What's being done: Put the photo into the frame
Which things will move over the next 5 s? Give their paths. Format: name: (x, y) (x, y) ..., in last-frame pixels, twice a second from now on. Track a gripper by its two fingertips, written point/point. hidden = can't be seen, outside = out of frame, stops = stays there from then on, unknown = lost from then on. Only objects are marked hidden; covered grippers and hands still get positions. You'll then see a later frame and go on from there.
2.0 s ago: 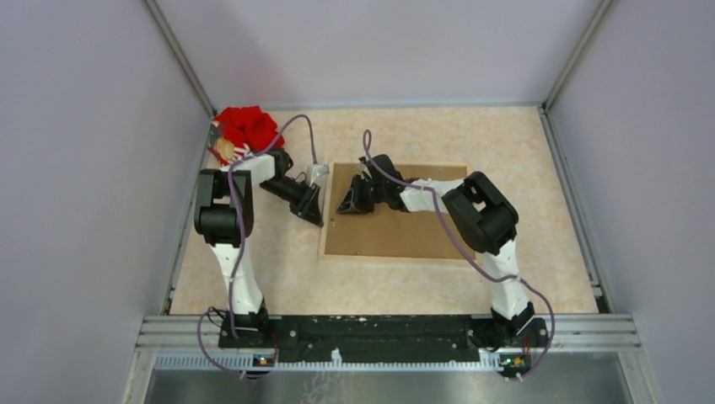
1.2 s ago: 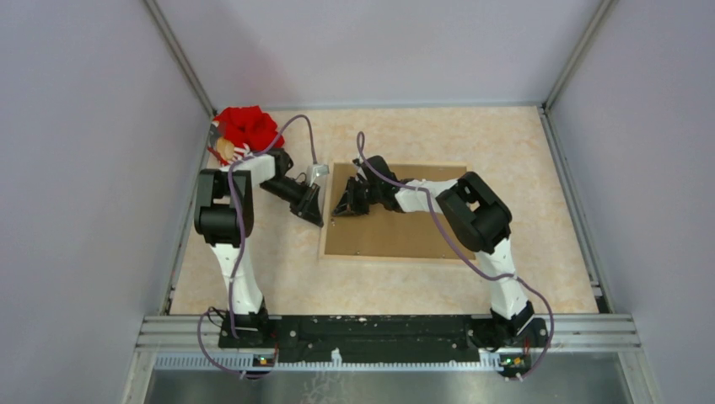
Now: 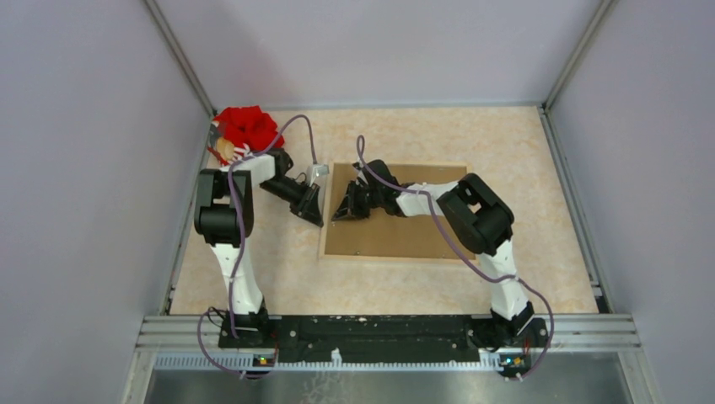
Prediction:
robot's left gripper: (322, 224)/(323, 224) (322, 224)/(323, 224) (322, 224)/(323, 224) (322, 224)/(323, 224) (323, 225)/(324, 225) (332, 235)/(332, 236) (339, 244)/(339, 245) (353, 274)/(354, 277) (307, 182)/(311, 188) (298, 205)/(301, 206) (323, 239)/(325, 243)
robot's right gripper: (333, 219)/(333, 219) (332, 219)/(332, 219) (329, 221)/(330, 221) (335, 213)/(337, 214) (380, 177)/(391, 182) (467, 167)/(490, 187) (452, 158)/(472, 177) (396, 132)/(418, 144) (408, 134)/(433, 147) (435, 224)/(459, 242) (433, 192)/(454, 210)

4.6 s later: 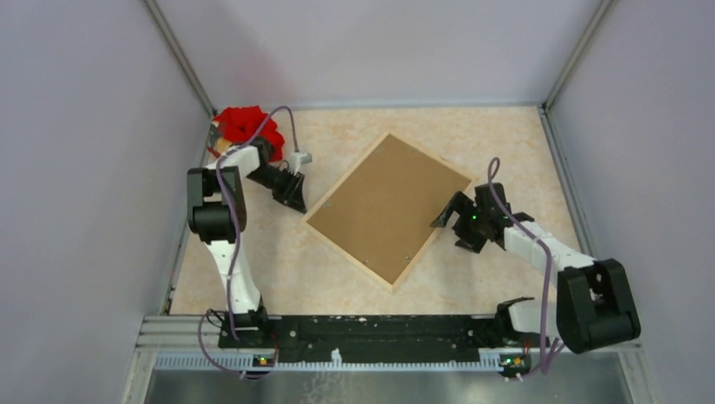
robot's left gripper: (303, 209)/(306, 211) (326, 243)/(327, 247) (319, 222)/(323, 227) (329, 229)/(331, 230) (333, 229)/(334, 230) (333, 229)/(334, 230) (333, 229)/(334, 230) (333, 229)/(334, 230) (333, 229)/(334, 230) (330, 227)/(331, 228) (330, 202)/(333, 204)
robot's right gripper: (433, 224)/(456, 242) (435, 186)/(457, 204) (413, 181)/(426, 187) (355, 247)/(356, 247) (343, 243)/(343, 243) (342, 238)/(342, 238) (341, 237)/(341, 237) (340, 236)/(340, 236) (339, 236)/(339, 236) (339, 215)/(342, 216) (368, 172)/(369, 173)

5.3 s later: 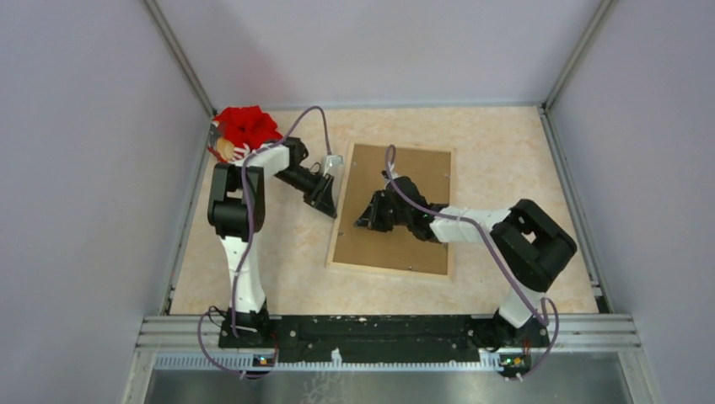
robot's left gripper: (334, 214)/(336, 216) (335, 217)/(336, 217) (335, 218)/(336, 219) (335, 218)/(336, 219) (331, 221)/(333, 222) (340, 185)/(343, 186) (341, 190)/(343, 190) stops
robot's right gripper: (355, 223)/(355, 223) (347, 239)/(348, 239) (342, 237)/(342, 237) (340, 236)/(340, 236) (350, 196)/(357, 199) (367, 156)/(373, 159) (362, 160)/(364, 161) (354, 161)/(356, 162) (353, 163)/(354, 163) stops

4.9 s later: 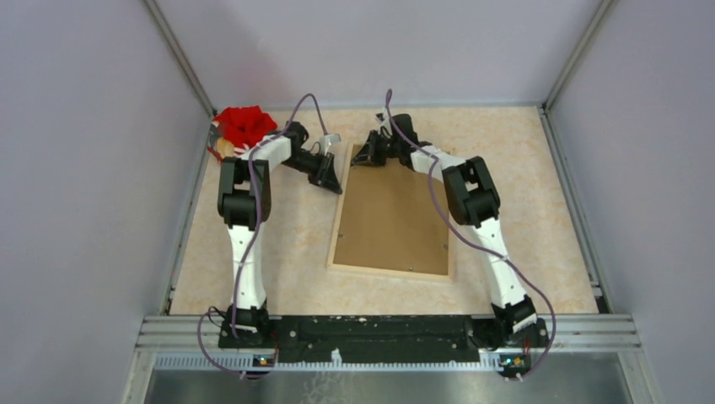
robot's left gripper: (341, 192)/(342, 192) (341, 192)/(342, 192) (340, 197)/(341, 198) (335, 200)/(338, 201) (337, 188)/(339, 189) (337, 188)/(339, 189) (337, 189)/(338, 189) (322, 209)/(325, 211) (328, 244)/(330, 247) (349, 259)/(350, 262) (372, 272)/(373, 275)
robot's right gripper: (349, 164)/(350, 164) (350, 165)/(350, 165) (348, 171)/(348, 171) (343, 176)/(345, 177) (344, 173)/(347, 174) (342, 177)/(346, 178) (340, 179)/(343, 180) (381, 153)/(397, 160) (445, 167)/(466, 185) (390, 142)/(412, 154) (350, 150)/(373, 154)

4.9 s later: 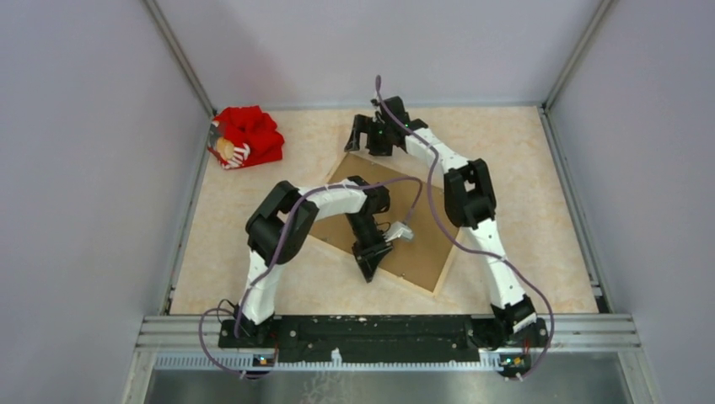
robot's left gripper: (369, 277)/(370, 280) (323, 199)/(326, 203) (300, 206)/(303, 207) (304, 210)/(306, 211) stops
robot's right gripper: (345, 151)/(368, 155) (389, 121)/(409, 126) (352, 193)/(357, 194) (333, 209)/(334, 209) (324, 205)/(326, 206) (322, 204)/(323, 204) (320, 203)/(321, 204) (325, 198)/(325, 198) (322, 190)/(324, 191) (322, 201)/(323, 201) (319, 203)/(320, 203)

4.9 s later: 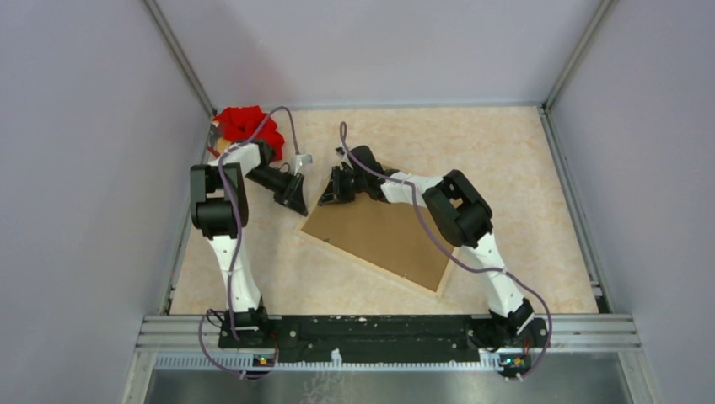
wooden picture frame: (390, 219) (390, 219) (390, 219) (390, 219) (390, 219) (390, 220) (384, 220) (380, 217) (377, 213) (375, 209) (374, 205)
robot's left gripper: (306, 213)/(308, 214) (305, 213)/(307, 214) (291, 207)/(305, 216) (283, 202)/(298, 220) (284, 211)/(298, 232) (290, 214)/(297, 247) (321, 221)/(313, 244) (327, 221)/(324, 226) (328, 203)/(326, 209) stops
robot's right gripper: (319, 203)/(320, 203) (313, 190)/(324, 190) (353, 257)/(365, 246) (365, 266)/(374, 256) (362, 265)/(369, 257) (363, 259)/(363, 257) (349, 245)/(350, 244) (347, 241)/(350, 238) (344, 233)/(364, 208) (358, 240)/(371, 216) (362, 233)/(372, 216)

